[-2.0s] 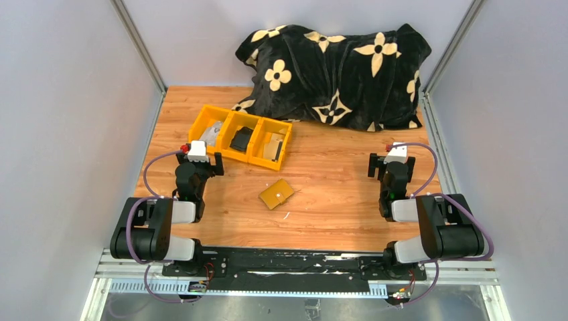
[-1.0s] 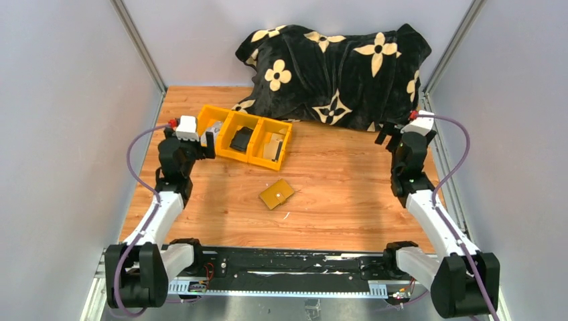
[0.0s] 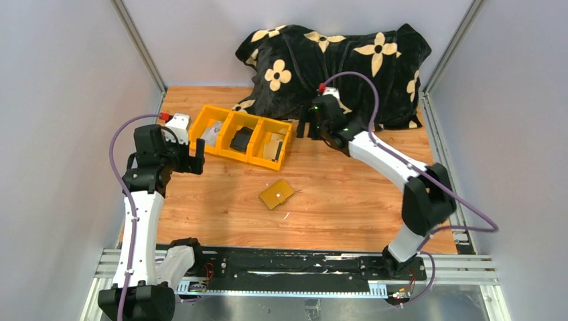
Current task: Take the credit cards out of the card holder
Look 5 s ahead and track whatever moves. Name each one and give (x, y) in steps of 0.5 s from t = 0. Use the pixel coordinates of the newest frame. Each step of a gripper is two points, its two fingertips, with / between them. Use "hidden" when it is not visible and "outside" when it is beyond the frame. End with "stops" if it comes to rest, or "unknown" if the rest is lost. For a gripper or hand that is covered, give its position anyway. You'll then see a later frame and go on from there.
yellow three-compartment bin: (240, 137) (241, 138) (254, 139) (283, 142) (303, 144) stops
mustard leather card holder: (277, 194) (277, 194) (277, 194) (277, 194) (277, 194) (277, 194) (277, 194) (277, 195) (275, 201) (271, 201) (265, 187)
robot's left gripper: (177, 152)/(204, 158) (180, 159)/(207, 167) (183, 159)/(209, 168) (186, 162)/(211, 172) (187, 159)/(212, 170) (188, 157)/(212, 169) (189, 159)/(213, 170) (190, 159)/(214, 171) (190, 158)/(214, 171) (191, 160)/(215, 172) (203, 165)/(223, 179)
robot's right gripper: (298, 129)/(319, 131) (278, 139)/(296, 139) (300, 145)/(303, 145) (337, 147)/(340, 148) (346, 139)/(361, 142) (291, 160)/(313, 155) (269, 184)/(289, 175) (270, 187)/(285, 183) (272, 192)/(288, 189) (279, 191)/(279, 191) (264, 173)/(264, 173)

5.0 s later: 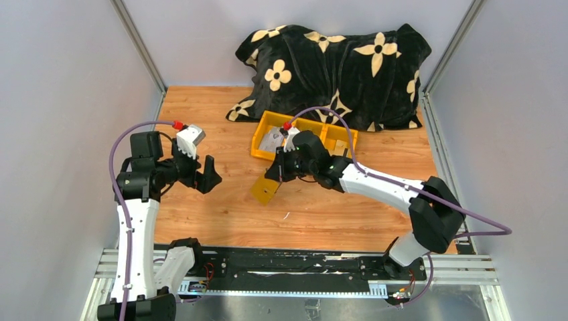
mustard leather card holder: (266, 188) (245, 172) (240, 168) (234, 162) (226, 151) (225, 152) (225, 151) (226, 151) (230, 153) (234, 155) (256, 158)
robot's left gripper: (201, 165)/(222, 178) (219, 167)/(235, 182) (229, 171)/(235, 179) (226, 169)/(228, 171) (220, 159)/(223, 161) (221, 160)/(224, 162) (220, 159)/(223, 161) (220, 158)/(223, 161) (224, 161)/(227, 163) (227, 164)/(230, 167) (215, 154)/(233, 173)
robot's right gripper: (265, 175)/(265, 175) (246, 160)/(246, 160) (241, 157)/(241, 157) (250, 145)/(266, 139) (233, 160)/(252, 153) (223, 156)/(240, 151) (236, 153)/(239, 153) (242, 154)/(253, 152) (245, 156)/(256, 152) (244, 160)/(248, 157) (262, 151)/(262, 151)

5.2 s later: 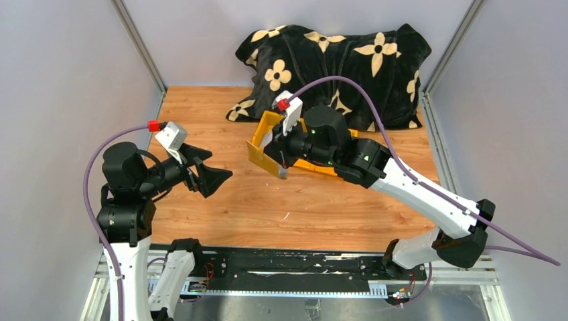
mustard leather card holder: (267, 160) (240, 178) (219, 189) (214, 180) (220, 177) (233, 173) (234, 176) (234, 178) (234, 177) (235, 183) (239, 185)
robot's left gripper: (213, 153)/(232, 171) (216, 163)/(234, 183) (207, 162)/(229, 183) (209, 160)/(214, 164) (218, 166)/(218, 166) (227, 165)/(227, 165) (228, 172)/(228, 172) (228, 174)/(228, 174) (228, 174)/(228, 174) (229, 176)/(229, 176) (222, 160)/(232, 185)
robot's right gripper: (263, 149)/(263, 149) (236, 147)/(236, 147) (217, 150)/(217, 150) (220, 153)/(220, 153) (226, 163)/(239, 152) (268, 197)/(280, 172) (255, 201)/(262, 175) (253, 190)/(262, 165) (242, 174)/(253, 149) (243, 174)/(247, 151) (243, 164)/(243, 164)

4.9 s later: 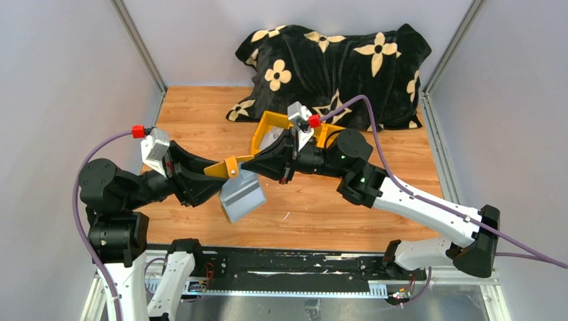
mustard leather card holder: (238, 187) (242, 181) (238, 186) (233, 190) (234, 179) (234, 176) (232, 170) (231, 170) (230, 172) stops
robot's left gripper: (226, 167)/(231, 181) (217, 159)/(231, 185) (222, 170)/(230, 186) (230, 187)/(230, 187) (229, 173)/(229, 173) (228, 170)/(228, 170) (227, 169)/(227, 169) (216, 164)/(221, 171) (210, 163)/(230, 190) (213, 169)/(223, 181) (218, 174)/(222, 179)
robot's right gripper: (242, 163)/(242, 163) (251, 160)/(251, 160) (244, 172)/(244, 172) (235, 178)/(234, 169) (254, 201)/(252, 190) (255, 193)/(254, 189) (249, 184)/(249, 180) (250, 178)/(250, 175) (247, 176)/(248, 173) (241, 179)/(241, 176) (246, 185)/(245, 178)

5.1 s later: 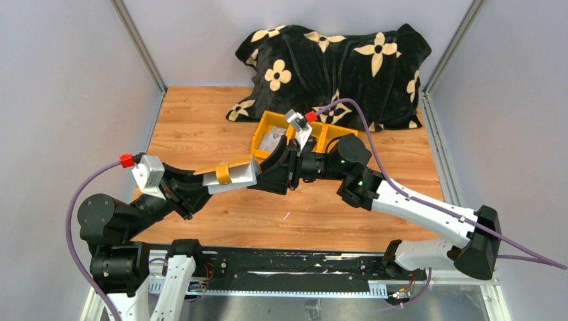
mustard leather card holder: (230, 175) (234, 170) (235, 167) (234, 161) (236, 157) (236, 161) (225, 174) (217, 181) (234, 192) (240, 200) (242, 201)
robot's left gripper: (219, 174)/(223, 179) (222, 172)/(224, 176) (222, 170)/(223, 173) (221, 166)/(223, 168) (214, 162)/(228, 179) (194, 161)/(221, 178) (201, 172)/(226, 192) (183, 165)/(213, 181) (198, 166)/(224, 187) (227, 191)/(229, 196) (229, 199)/(230, 200)
robot's right gripper: (247, 186)/(246, 178) (250, 186)/(250, 181) (251, 181)/(251, 178) (250, 169)/(250, 167) (249, 163)/(250, 161) (267, 170)/(270, 168) (242, 176)/(245, 173) (244, 181)/(247, 178) (253, 195)/(255, 192) (264, 207)/(265, 203) (258, 215)/(261, 190)

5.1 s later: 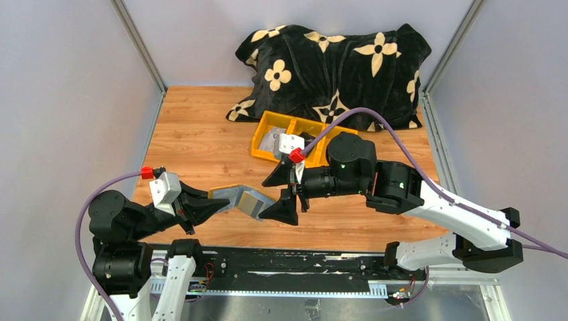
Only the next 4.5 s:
mustard leather card holder: (242, 201) (243, 201) (249, 206) (250, 203) (250, 203) (245, 201) (242, 200) (239, 188) (232, 176) (231, 176)
robot's left gripper: (229, 199)/(230, 200) (230, 200)/(230, 201) (222, 181)/(234, 209) (226, 181)/(235, 204) (232, 191)/(233, 196) (232, 194)/(232, 196) (233, 195)/(233, 195) (231, 186)/(231, 186) (226, 174)/(226, 174) (226, 175)/(226, 175)
robot's right gripper: (258, 215)/(261, 187) (236, 211)/(237, 188) (250, 205)/(250, 202) (252, 210)/(252, 206) (252, 208)/(251, 205) (246, 202)/(246, 199) (242, 202)/(242, 199) (255, 177)/(256, 162) (261, 176)/(262, 165) (241, 189)/(239, 183)

